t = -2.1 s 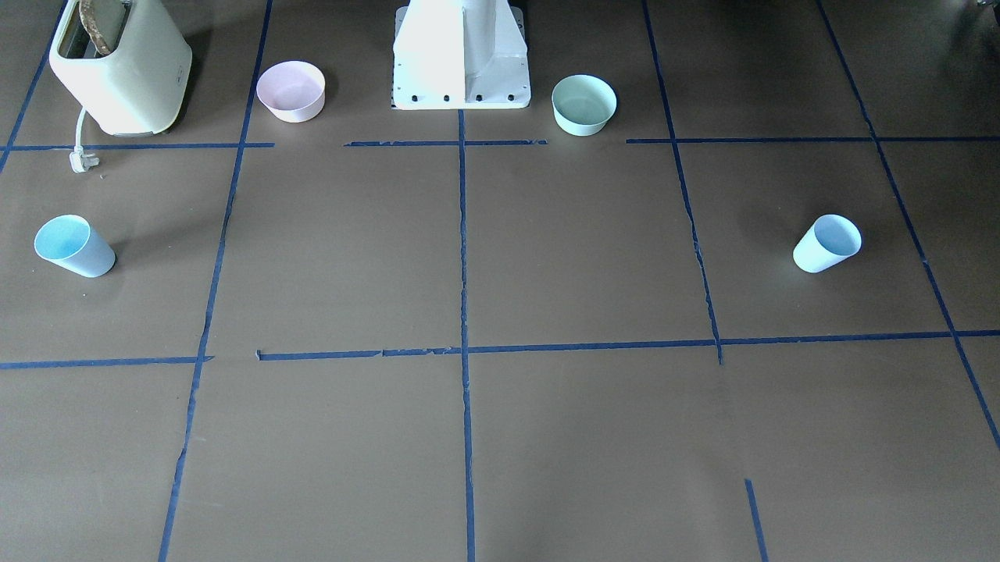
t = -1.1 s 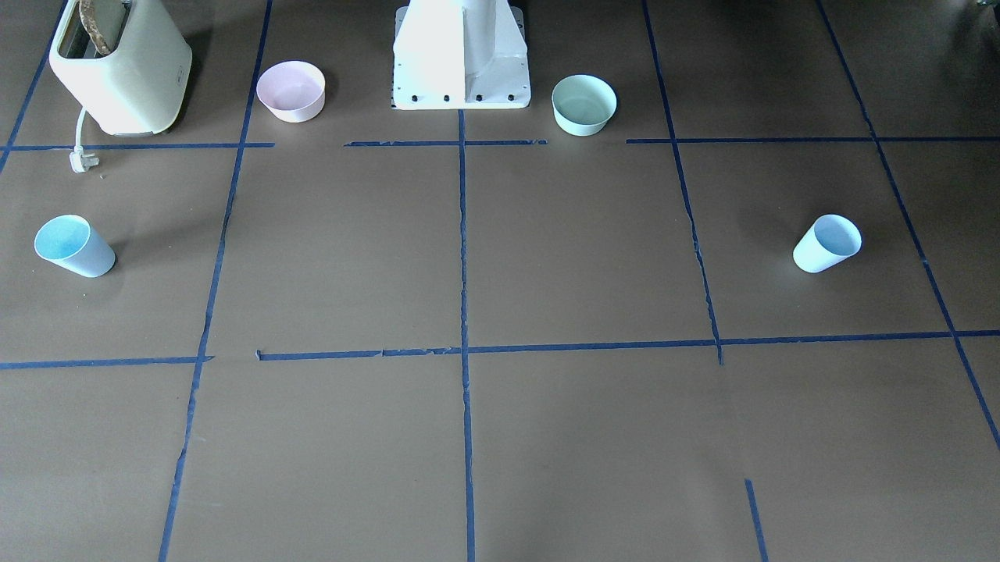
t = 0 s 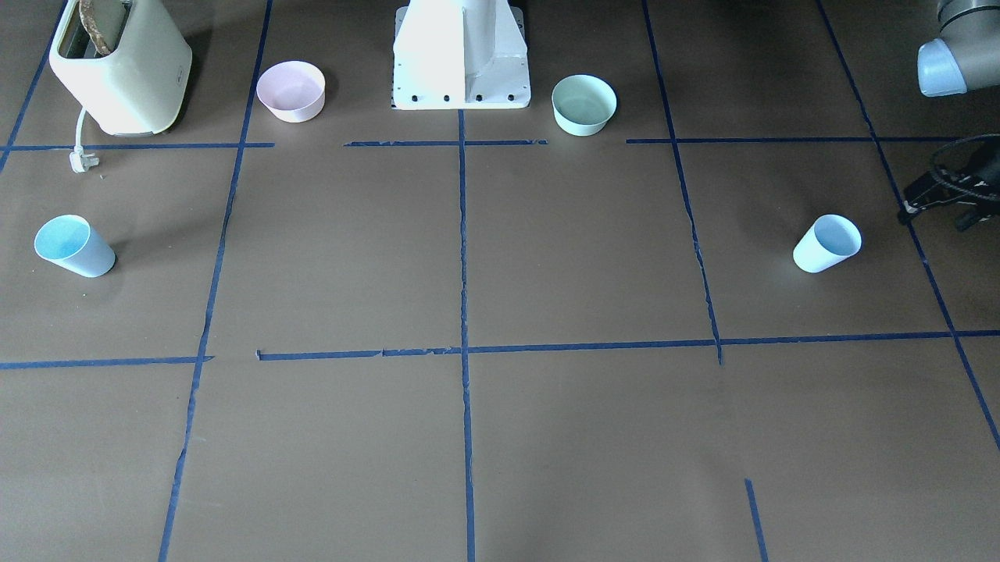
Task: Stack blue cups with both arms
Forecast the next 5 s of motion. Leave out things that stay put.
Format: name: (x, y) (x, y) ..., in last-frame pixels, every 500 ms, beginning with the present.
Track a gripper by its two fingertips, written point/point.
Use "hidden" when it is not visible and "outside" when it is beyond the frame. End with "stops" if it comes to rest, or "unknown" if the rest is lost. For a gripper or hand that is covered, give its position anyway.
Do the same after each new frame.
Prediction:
pale blue cup: (827, 244) (827, 244) (827, 244) (822, 243) (814, 241) (734, 251) (576, 254) (492, 255) (477, 256) (464, 258) (464, 258)
robot's left gripper: (953, 227)/(900, 221) (897, 234)/(849, 232) (867, 236)/(820, 235) (839, 244)/(819, 244) (823, 246)/(821, 246) (770, 258)/(768, 258) (576, 253)/(574, 253) (485, 253)/(483, 254) (486, 256)/(472, 260) (535, 240)/(480, 250) (726, 225)/(661, 223)

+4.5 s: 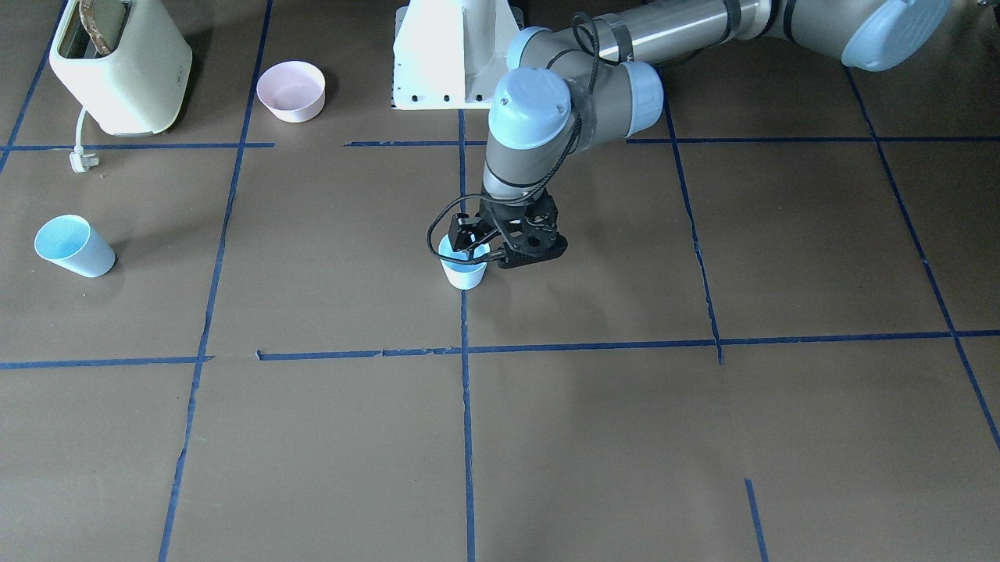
blue cup: (73, 245) (73, 245) (73, 245) (73, 245) (73, 245) (73, 245) (73, 245) (77, 246) (132, 242) (240, 233) (364, 223)
robot's left gripper: (527, 243)/(473, 254) (705, 225)/(642, 224) (966, 209)/(897, 200) outside outside stops
robot's right gripper: outside outside outside outside (24, 235)/outside (61, 245)/(2, 250) (78, 248)/(23, 252) (67, 251)/(44, 252) (73, 245)/(71, 245) (174, 238)/(172, 238) (368, 224)/(366, 224)

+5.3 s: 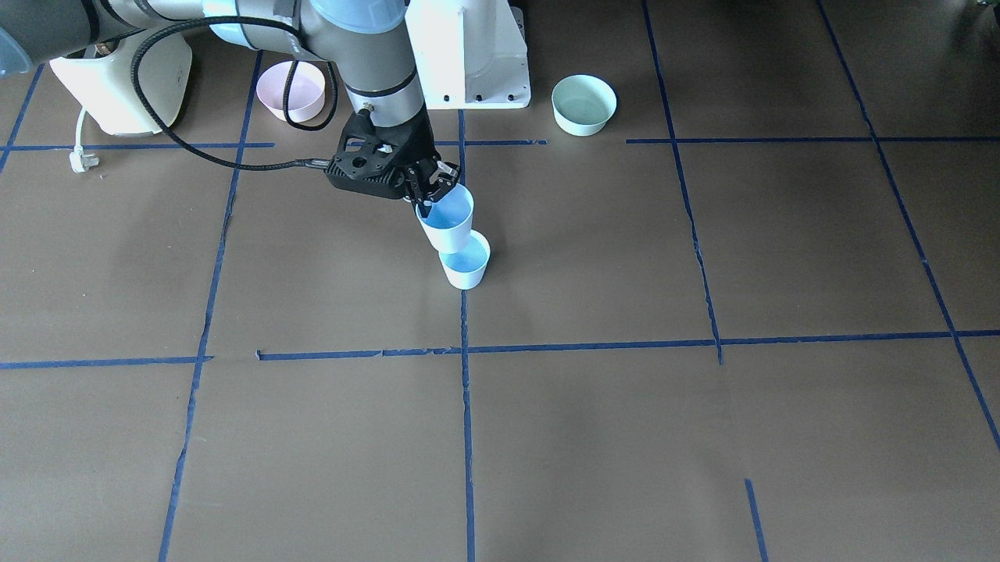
blue cup: (445, 217) (453, 231) (460, 246) (464, 253) stops
robot's right gripper: (424, 219)/(423, 218) (439, 226)/(437, 226) (444, 234)/(442, 233) (453, 235)/(425, 230) (320, 277)/(254, 277) (21, 269)/outside outside outside stops

